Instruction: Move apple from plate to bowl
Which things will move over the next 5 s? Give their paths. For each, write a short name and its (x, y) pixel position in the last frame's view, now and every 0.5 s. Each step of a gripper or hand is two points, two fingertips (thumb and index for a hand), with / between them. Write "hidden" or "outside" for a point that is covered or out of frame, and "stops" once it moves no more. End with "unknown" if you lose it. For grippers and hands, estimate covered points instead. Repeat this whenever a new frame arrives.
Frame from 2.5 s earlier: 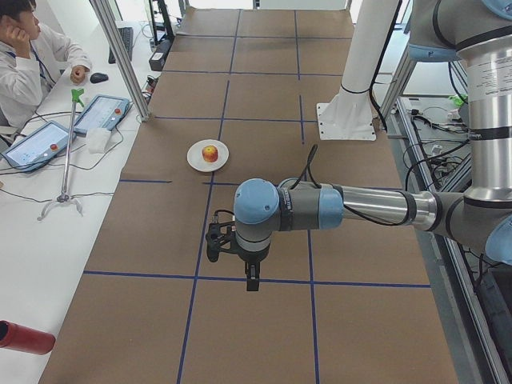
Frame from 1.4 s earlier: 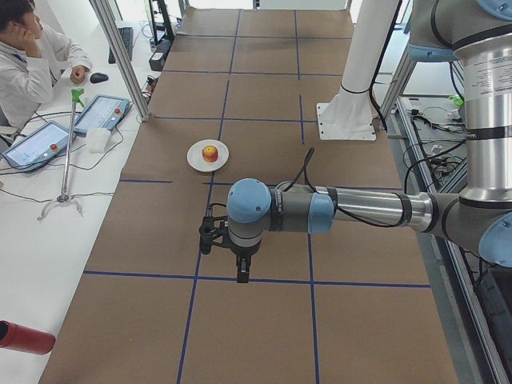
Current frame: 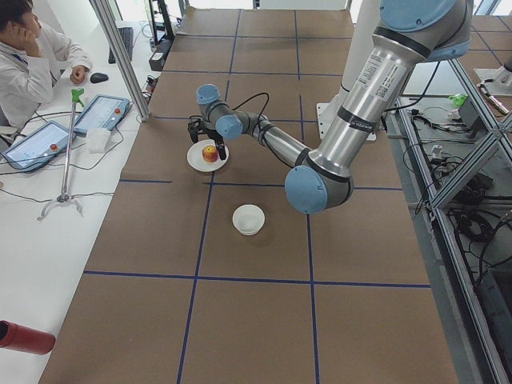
red-yellow apple: (210, 153) (210, 153) (209, 153) (209, 152) (208, 152) (217, 151) (239, 183) (247, 202) (246, 209) (244, 216) (244, 219)
robot gripper: (223, 158)/(219, 148) (218, 158)/(215, 148) (213, 158)/(212, 149) (212, 158)/(211, 149) (211, 158)/(210, 150) (220, 159)/(220, 149) (242, 192)/(243, 182) (250, 212)/(252, 200) (248, 219)/(250, 207) (247, 226)/(248, 214) (247, 225)/(249, 213)
human hand on the left: (18, 28)/(26, 28) (16, 29)/(24, 29) (15, 31)/(23, 30) (14, 32)/(22, 31) (13, 33)/(22, 32) (10, 31)/(7, 26) (14, 32)/(17, 23) (25, 35)/(31, 27) (40, 41)/(46, 36) (54, 46)/(60, 45) (64, 56)/(70, 56)

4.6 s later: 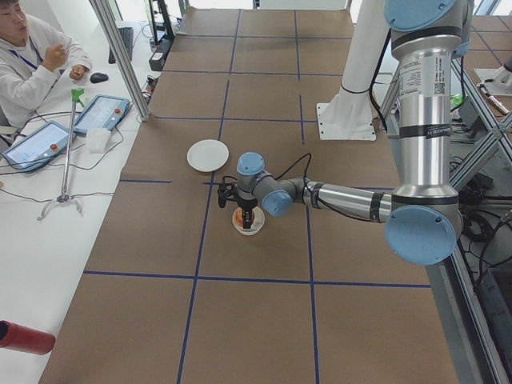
robot gripper: (246, 227)/(248, 216) (247, 224)/(249, 213) (248, 221)/(249, 209) (244, 237)/(246, 224) (239, 261)/(241, 248) (234, 283)/(236, 269) (235, 287)/(237, 273) (236, 290)/(238, 277) (235, 291)/(237, 278) (233, 291)/(235, 278) (239, 296)/(241, 282)
human hand on the left: (58, 47)/(63, 47) (67, 58)/(72, 59) (76, 69)/(81, 71) stops

